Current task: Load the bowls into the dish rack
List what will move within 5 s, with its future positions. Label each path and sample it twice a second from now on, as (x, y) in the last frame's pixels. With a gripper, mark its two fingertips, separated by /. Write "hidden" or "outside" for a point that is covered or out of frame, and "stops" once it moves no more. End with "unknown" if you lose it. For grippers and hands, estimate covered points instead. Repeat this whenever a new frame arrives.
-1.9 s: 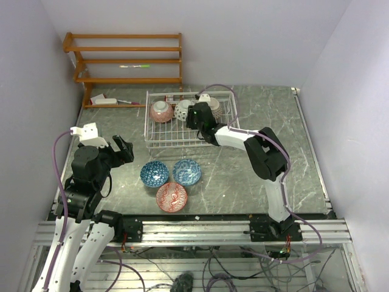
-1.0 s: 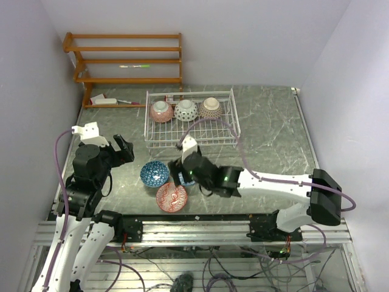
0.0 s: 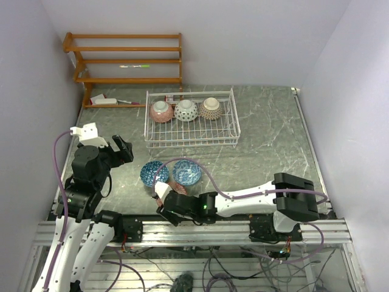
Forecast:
bowl with red floral interior and grey patterned exterior: (171, 197) (174, 197) (172, 192) (167, 160) (170, 115) (168, 120) (170, 122) (174, 121) (177, 125) (180, 130) (183, 131)
robot's right gripper: (166, 216)/(172, 206) (165, 210)/(167, 208) (163, 204)/(164, 203) (160, 163)/(161, 162) (165, 114)/(165, 113) (167, 116)/(167, 116) (170, 116)/(171, 116) (178, 115)/(178, 115) (182, 119)/(183, 120) (188, 125)/(189, 127) (188, 124)/(191, 127)

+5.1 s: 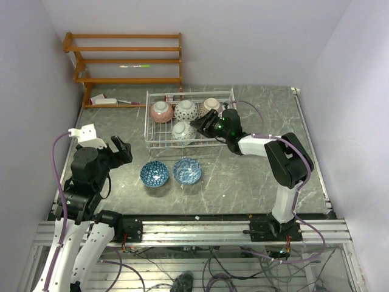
bowl with red floral interior and grey patterned exterior: (184, 132) (184, 133) (184, 133) (183, 133) (176, 132) (164, 131) stops
robot's right gripper: (191, 124)/(196, 129) (195, 125)/(204, 131) (193, 121)/(207, 123) (196, 129)/(210, 128) (189, 133)/(203, 131) (177, 134)/(190, 131) (174, 133)/(187, 130) (177, 124)/(194, 120) (175, 175)/(186, 166) (174, 183)/(182, 176) (178, 178)/(179, 177)

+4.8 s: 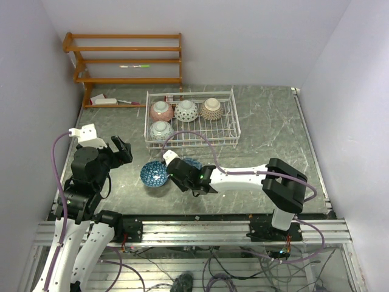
bowl with light blue interior and dotted exterior: (188, 171) hidden (184, 127) (182, 119) (181, 127) (181, 129) (187, 132) stops
robot's right gripper: (178, 182)/(180, 180) (176, 171)/(176, 170) (177, 128)/(177, 128) (180, 115)/(180, 115) (179, 123)/(180, 123) (180, 122)/(181, 124) (191, 120)/(193, 123) (193, 122)/(202, 128) (191, 121)/(206, 126) (168, 144)/(183, 137) (146, 189)/(153, 177)

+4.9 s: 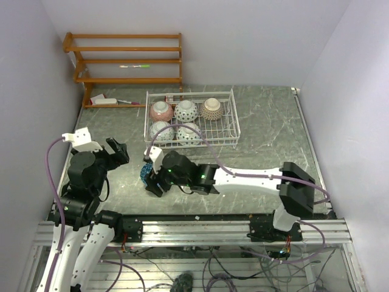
bowl with dark blue interior and red diamond exterior: (154, 174) (154, 174) hidden hidden (180, 139) (205, 119) (205, 123) (208, 122) (209, 120) (212, 120) (214, 123)
brown patterned bowl: (211, 109) (211, 109) (211, 109) (211, 109) (211, 109) (211, 109) (211, 109) (211, 109) (214, 109) (219, 109) (219, 109)
robot's right gripper: (146, 187)/(154, 175) (145, 192)/(152, 180) (149, 189)/(152, 185) (152, 182)/(152, 181) (173, 142)/(174, 142) (202, 115)/(203, 115) (205, 116)/(205, 116) (209, 115)/(209, 115) (210, 115)/(211, 116) (216, 117)/(217, 119) (218, 125)/(219, 127)

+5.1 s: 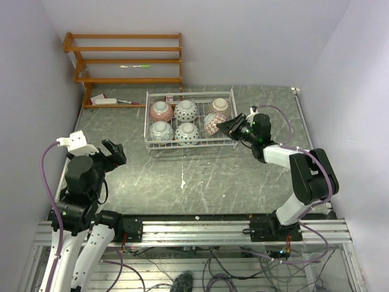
bowl with dark blue interior and red diamond exterior: (215, 123) (217, 126) (221, 130) (225, 133) (225, 133) (225, 133) (225, 133) (225, 133) (225, 133) (224, 132) (223, 130)
robot's right gripper: (218, 125)/(219, 127) (219, 123)/(224, 129) (220, 125)/(226, 130) (216, 110)/(226, 112) (217, 128)/(232, 129) (217, 130)/(232, 131) (213, 126)/(227, 127) (218, 126)/(232, 127) (221, 128)/(230, 128) (219, 125)/(233, 125) (219, 122)/(231, 122)

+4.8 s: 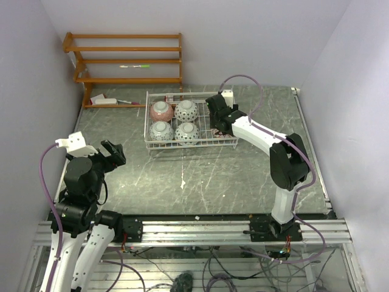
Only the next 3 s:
robot's right gripper: (218, 123)/(232, 123) (221, 121)/(230, 121) (217, 122)/(227, 122) (215, 123)/(224, 124) (210, 122)/(230, 123) (208, 114)/(230, 115) (218, 133)/(240, 133)

